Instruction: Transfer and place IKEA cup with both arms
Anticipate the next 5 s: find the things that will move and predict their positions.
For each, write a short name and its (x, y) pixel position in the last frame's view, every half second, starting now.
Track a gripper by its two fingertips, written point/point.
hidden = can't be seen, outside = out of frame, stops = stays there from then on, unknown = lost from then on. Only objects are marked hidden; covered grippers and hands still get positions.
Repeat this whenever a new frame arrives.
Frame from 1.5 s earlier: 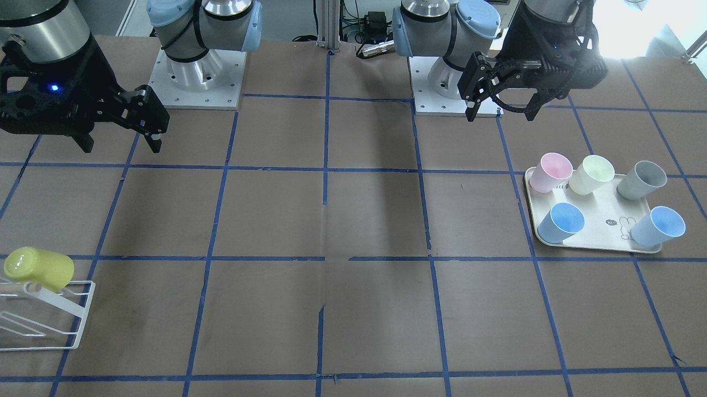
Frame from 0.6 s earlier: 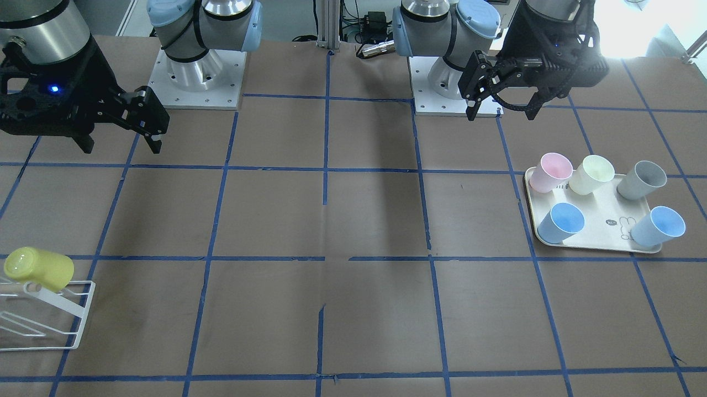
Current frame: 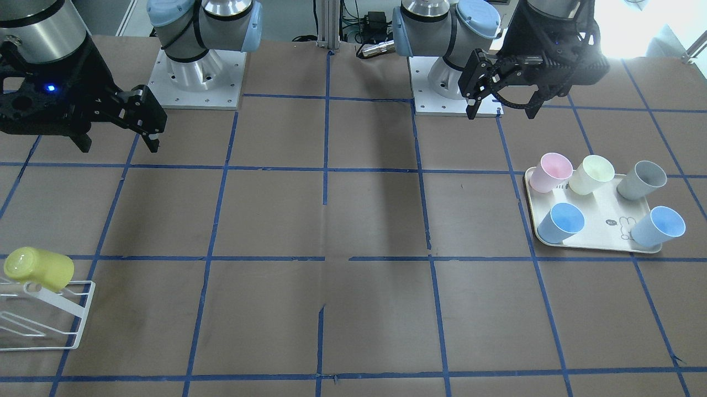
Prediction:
yellow cup: (40, 267) (40, 267) (40, 267) (40, 267) (40, 267) (40, 267) (40, 267) (40, 267) (35, 261) (26, 251) (17, 240)
robot's right gripper: (154, 146)/(91, 145) (150, 142)/(88, 141) (131, 152)/(67, 149) (66, 180)/outside (21, 224)/outside (36, 254)/outside (49, 265)/outside (59, 266)/(10, 269) (59, 260)/(12, 263) (47, 258)/(8, 260) (24, 228)/outside

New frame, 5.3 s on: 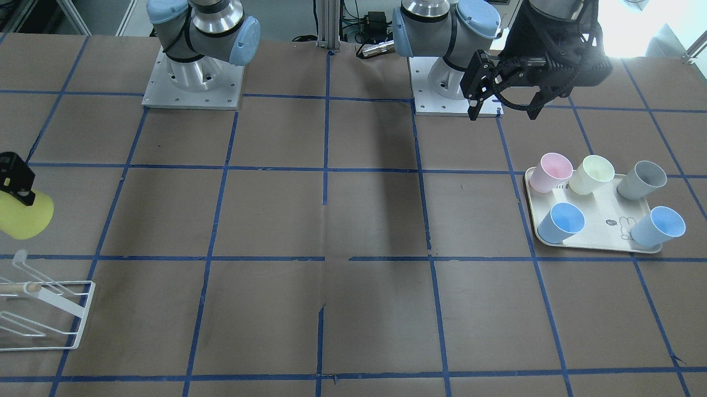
yellow cup: (22, 213) (103, 187) (201, 157) (262, 108) (310, 71) (334, 56) (344, 55) (353, 53) (359, 51) (364, 48) (365, 47)
robot's left gripper: (527, 116)/(473, 117) (527, 116)/(473, 117) (527, 116)/(473, 116) (533, 116)/(480, 114) (533, 120)/(489, 109) (484, 141)/(464, 122) (427, 130)/(429, 103) (389, 105)/(402, 72) (371, 95)/(387, 57) (369, 96)/(385, 59) (364, 85)/(375, 55)
robot's right gripper: (30, 199)/outside (107, 169)/(74, 181) (212, 132)/(189, 157) (277, 76)/(262, 113) (307, 43)/(297, 80) (337, 31)/(325, 66) (350, 29)/(337, 63) (352, 32)/(339, 66) (352, 32)/(339, 65) (360, 27)/(345, 61) (367, 26)/(351, 60)

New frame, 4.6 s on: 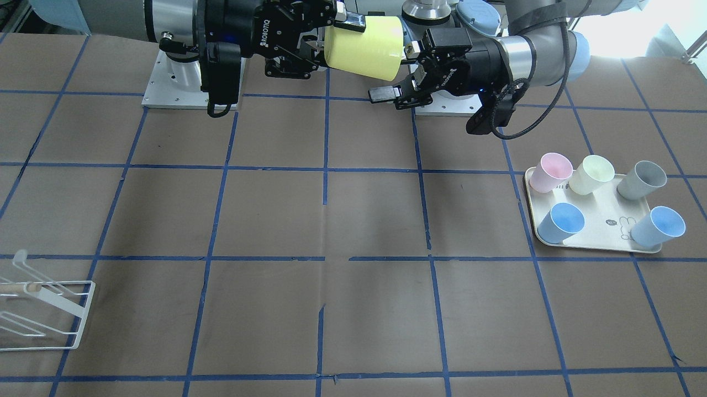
yellow cup: (365, 47) (365, 47) (365, 47) (367, 52) (380, 73) (411, 96) (485, 125) (558, 155) (605, 182) (627, 206) (622, 214)
robot's left gripper: (368, 95)/(384, 58) (363, 83)/(373, 56) (364, 74)/(366, 68) (366, 68)/(367, 66) (371, 72)/(372, 70) (410, 121)/(410, 119) (474, 163)/(473, 162) (574, 170)/(572, 170) (647, 185)/(646, 185) (651, 213)/(650, 212) (644, 232)/(642, 231)
robot's right gripper: (362, 26)/(347, 60) (367, 26)/(351, 60) (367, 32)/(351, 64) (357, 24)/(335, 66) (306, 64)/(282, 94) (256, 102)/(218, 115) (217, 134)/(169, 134) (215, 153)/(163, 149) (190, 167)/(134, 160) (185, 175)/(128, 168) (185, 176)/(127, 169)

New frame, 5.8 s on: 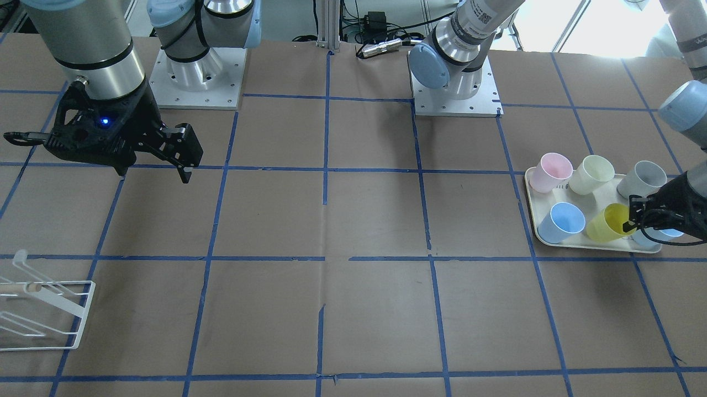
robot's left gripper: (625, 230)/(624, 229) (628, 231)/(618, 227) (647, 231)/(616, 220) (641, 217)/(601, 207) (552, 177)/(501, 171) (505, 139)/(451, 138) (514, 135)/(460, 134) (518, 132)/(464, 128) stops

